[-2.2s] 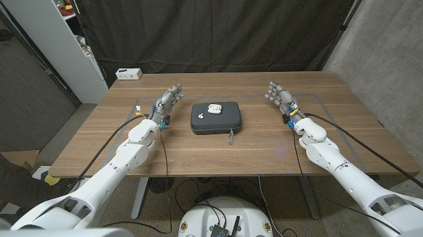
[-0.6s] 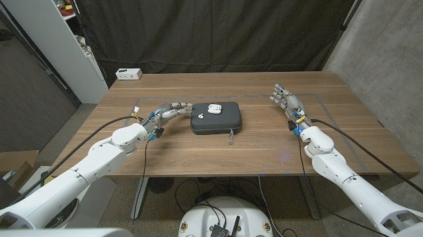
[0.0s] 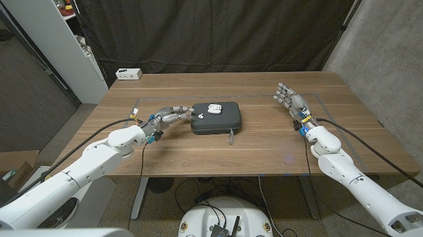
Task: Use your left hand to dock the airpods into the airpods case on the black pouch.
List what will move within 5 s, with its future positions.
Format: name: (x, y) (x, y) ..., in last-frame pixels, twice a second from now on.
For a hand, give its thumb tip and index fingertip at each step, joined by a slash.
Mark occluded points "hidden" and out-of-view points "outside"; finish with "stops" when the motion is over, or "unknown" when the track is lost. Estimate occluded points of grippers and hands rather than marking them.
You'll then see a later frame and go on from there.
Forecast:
left robot hand: (192, 117)/(194, 109) (196, 118)/(197, 110) (197, 117)/(199, 110) (195, 116)/(198, 108) (195, 114)/(199, 108) (197, 115)/(202, 110) (200, 116)/(205, 113) (203, 115)/(206, 114) (205, 111)/(206, 108) (205, 105)/(206, 102) (201, 102)/(204, 97)
right robot hand: (287, 90)/(280, 84) (292, 91)/(284, 85) (295, 92)/(288, 87) (298, 93)/(290, 88) (300, 95)/(292, 89) (302, 96)/(295, 90) (304, 97)/(297, 92) (306, 97)/(299, 93) (306, 97)/(299, 92) (305, 95)/(298, 91) (302, 94)/(293, 89)

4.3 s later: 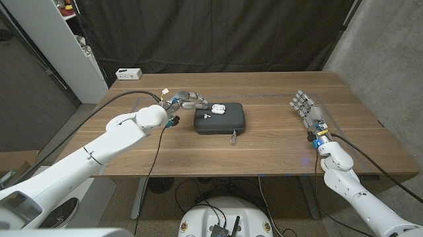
left robot hand: (206, 107)/(208, 103) (202, 103)/(205, 99) (198, 100)/(202, 94) (195, 106)/(199, 99) (194, 112)/(198, 105) (199, 116)/(202, 109) (203, 118)/(205, 112) (205, 120)/(206, 115) (206, 120)/(207, 115) (207, 120)/(209, 116) (210, 121)/(210, 116)
right robot hand: (306, 96)/(299, 92) (303, 94)/(295, 90) (300, 93)/(291, 88) (298, 94)/(288, 90) (298, 95)/(287, 91) (300, 96)/(289, 93) (302, 97)/(292, 94) (303, 98)/(294, 95) stops

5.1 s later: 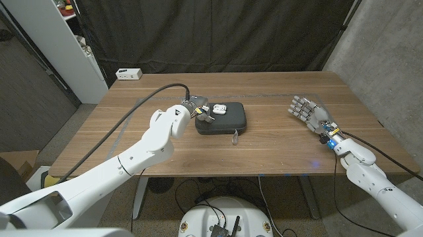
white earbud: (211, 118) (211, 118) (211, 118) (212, 116) (212, 115) (211, 115) (210, 113) (209, 110) (209, 105) (210, 103) (210, 102)
left robot hand: (210, 121)/(210, 117) (211, 121)/(210, 117) (212, 120)/(211, 116) (214, 118)/(212, 114) (213, 117)/(211, 113) (212, 117)/(210, 113) (211, 115)/(208, 111) (210, 111)/(207, 108) (210, 107)/(207, 104) (211, 104)/(208, 102) (211, 104)/(208, 101)
right robot hand: (304, 99)/(295, 97) (303, 99)/(294, 97) (302, 98)/(293, 97) (301, 98)/(292, 96) (299, 98)/(290, 96) (295, 98)/(285, 97) (291, 97)/(282, 97) stops

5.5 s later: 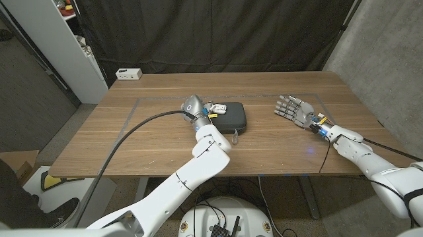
right robot hand: (290, 97)/(280, 97) (291, 96)/(281, 96) (292, 96)/(283, 96) (293, 97)/(284, 96) (295, 98)/(285, 97) (296, 99)/(286, 97) stops

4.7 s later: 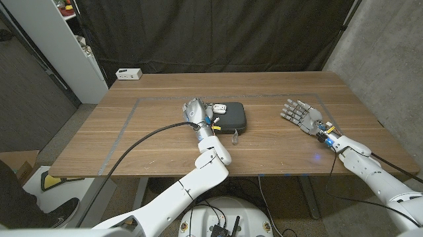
robot's left hand: (212, 106) (213, 104) (215, 106) (215, 106) stops

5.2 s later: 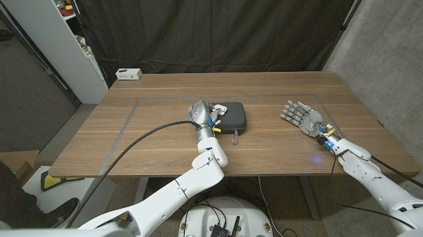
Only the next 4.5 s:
left robot hand: (217, 111)/(211, 105) (217, 111)/(208, 99) (215, 111)/(200, 94) (208, 95)/(201, 82) (210, 85)/(210, 70) (207, 97)/(211, 88) (206, 99)/(212, 91) (211, 105)/(216, 97) (214, 107)/(219, 99) (215, 107)/(220, 99)
right robot hand: (299, 102)/(289, 101) (298, 102)/(288, 101) (297, 102)/(287, 101) (292, 101)/(282, 101) (286, 103)/(276, 103) (281, 103)/(271, 103) stops

